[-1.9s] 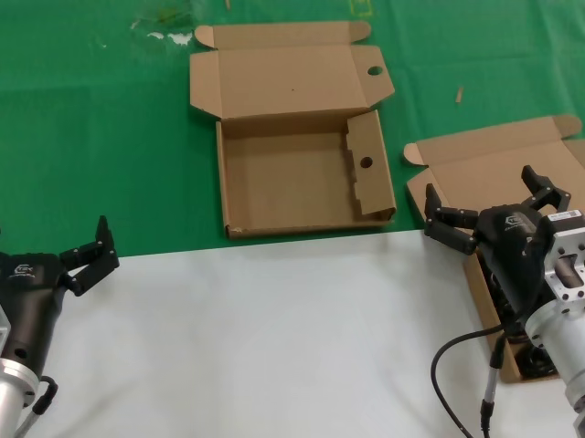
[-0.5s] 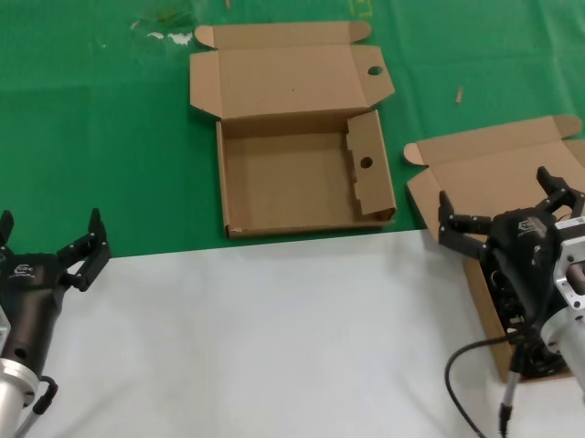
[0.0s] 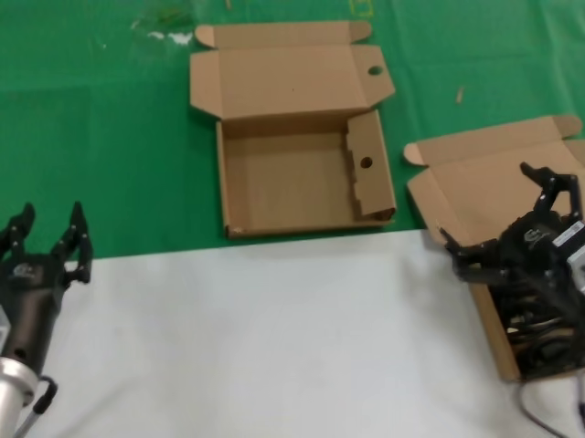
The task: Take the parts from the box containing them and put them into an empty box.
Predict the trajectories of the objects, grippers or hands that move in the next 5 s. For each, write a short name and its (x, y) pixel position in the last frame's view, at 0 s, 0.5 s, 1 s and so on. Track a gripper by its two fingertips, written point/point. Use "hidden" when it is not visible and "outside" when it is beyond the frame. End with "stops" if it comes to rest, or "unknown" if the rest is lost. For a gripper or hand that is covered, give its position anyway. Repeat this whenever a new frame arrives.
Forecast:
bundled black power cord: (543, 272) (543, 272) (543, 272) (543, 272) (543, 272) (541, 270) (543, 251) (477, 177) (356, 137) (324, 157) (292, 177)
robot's left gripper: (23, 208)/(79, 207) (42, 204)/(62, 204) (49, 203)/(55, 203) stops
robot's right gripper: (445, 234)/(521, 170) (510, 298)/(520, 203) (559, 300)/(544, 209) (556, 301)/(541, 221) (535, 299)/(528, 252) (526, 288)/(524, 268) (535, 263)/(533, 248) (466, 172)/(465, 156) (332, 139)/(330, 124) (284, 158)/(281, 144) (282, 166)/(277, 142)

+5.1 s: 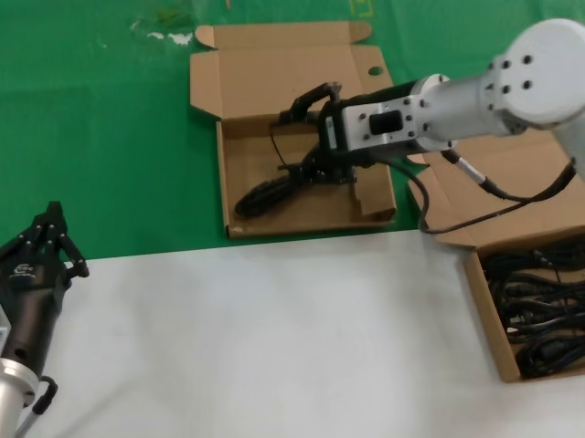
robot's left gripper: (49, 203)/(55, 203) (49, 203)/(56, 203) (42, 204)/(62, 204) (20, 209)/(80, 208) (5, 214)/(92, 213) outside/(99, 217) stops
robot's right gripper: (285, 165)/(280, 134) (301, 172)/(298, 111) (283, 181)/(296, 91) (278, 175)/(322, 81) (303, 164)/(372, 90) (357, 166)/(441, 119) (424, 187)/(516, 166) (430, 189)/(523, 171) stops

